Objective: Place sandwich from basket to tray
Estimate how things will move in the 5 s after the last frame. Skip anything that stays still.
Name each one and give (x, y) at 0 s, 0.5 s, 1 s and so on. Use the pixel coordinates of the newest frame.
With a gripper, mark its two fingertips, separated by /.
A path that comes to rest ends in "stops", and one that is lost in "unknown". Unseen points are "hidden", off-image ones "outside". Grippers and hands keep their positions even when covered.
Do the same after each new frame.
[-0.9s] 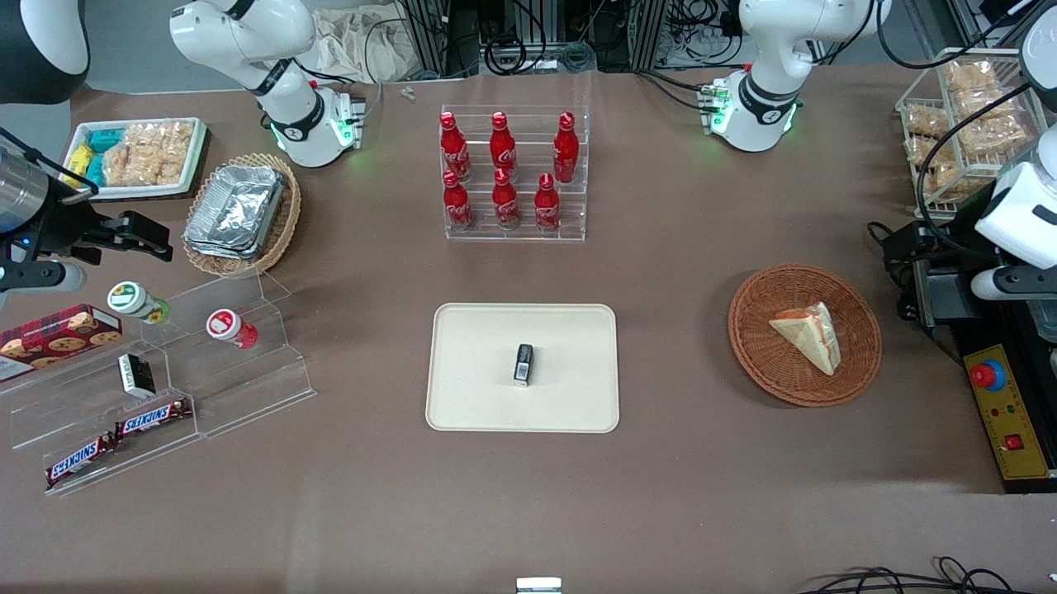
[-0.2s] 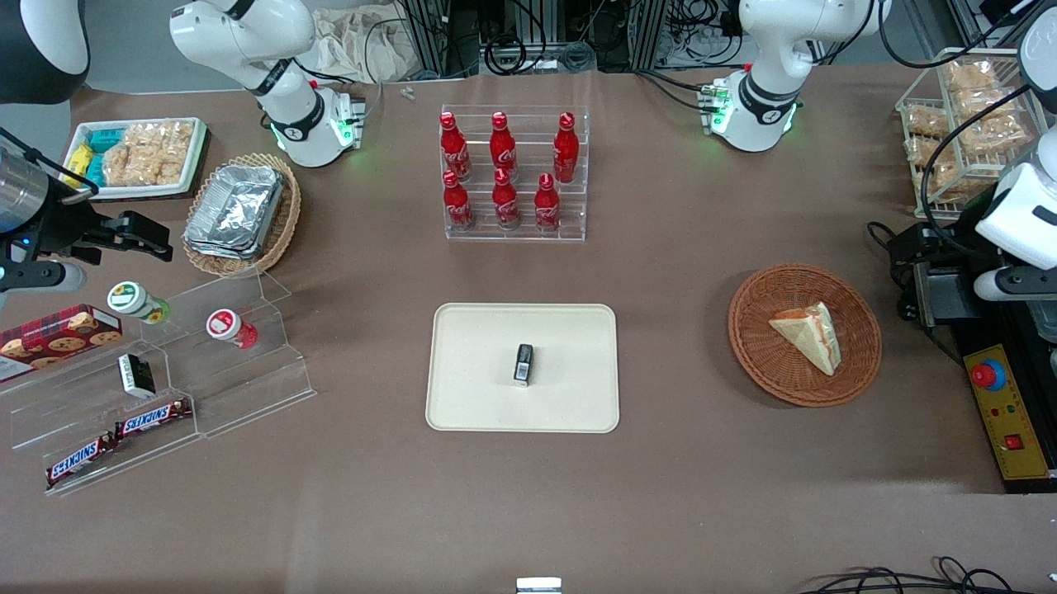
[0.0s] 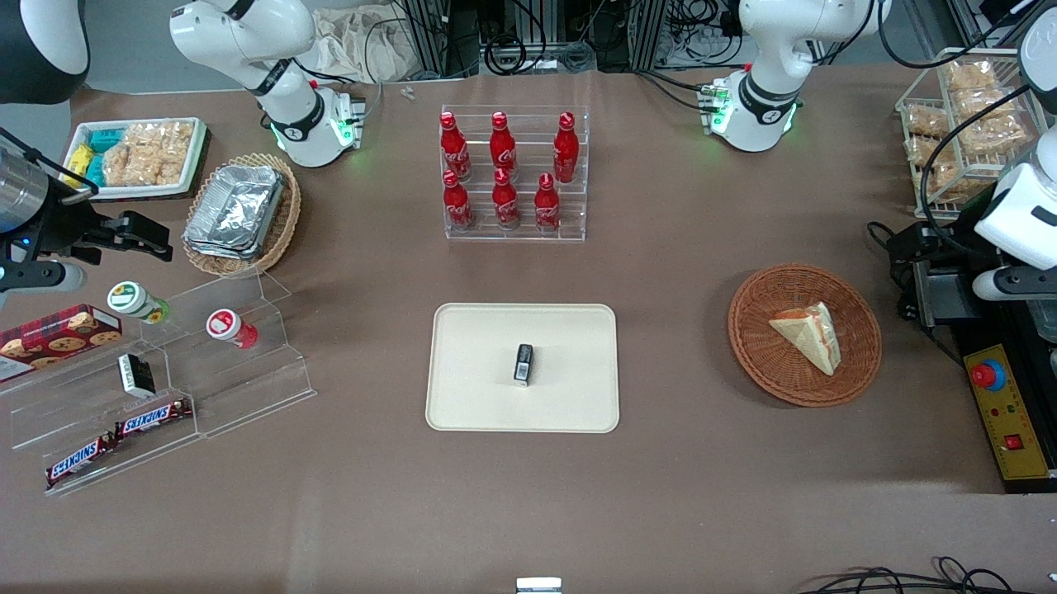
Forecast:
triangular sandwich: (809, 335) (809, 335) (809, 335) (809, 335) (800, 336) (752, 341) (703, 345) (661, 350) (630, 357) (599, 363) (598, 363)
gripper: (894, 274)/(966, 271) (876, 288)/(937, 275) (830, 329)/(875, 305) (802, 335)/(836, 306) (799, 333)/(815, 318) (828, 334)/(836, 326) (740, 315)/(750, 312) (627, 323)/(636, 324) (602, 338)/(610, 340) (594, 350)/(616, 352) (634, 362)/(686, 360)

